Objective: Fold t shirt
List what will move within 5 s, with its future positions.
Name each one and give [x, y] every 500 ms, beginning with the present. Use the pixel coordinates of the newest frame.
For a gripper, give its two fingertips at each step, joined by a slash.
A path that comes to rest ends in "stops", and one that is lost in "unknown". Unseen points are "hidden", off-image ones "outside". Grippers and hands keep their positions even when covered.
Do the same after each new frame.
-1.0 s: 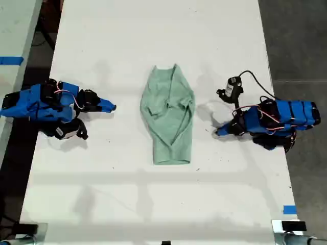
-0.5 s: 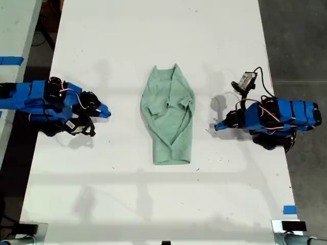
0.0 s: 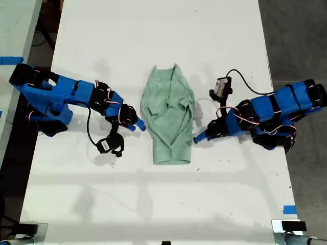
green t-shirt: [169, 115] [169, 115] [168, 116] [168, 116] [165, 120] [165, 113] [168, 98] [167, 89] stops
robot's left gripper: [136, 129]/[141, 129] [154, 137]/[161, 138] [159, 144]/[160, 144] [159, 144]/[159, 144] [160, 148]/[160, 148] [159, 131]/[159, 131] [158, 94]/[159, 94] [154, 75]/[161, 73] [142, 55]/[148, 53] [124, 68]/[124, 67] [106, 117]/[106, 117]
robot's right gripper: [209, 139]/[200, 139] [198, 147]/[188, 148] [200, 148]/[190, 150] [194, 153]/[186, 154] [192, 153]/[191, 153] [182, 130]/[181, 130] [178, 93]/[177, 93] [181, 63]/[175, 60] [191, 49]/[187, 46] [220, 81]/[218, 81] [226, 131]/[226, 131]

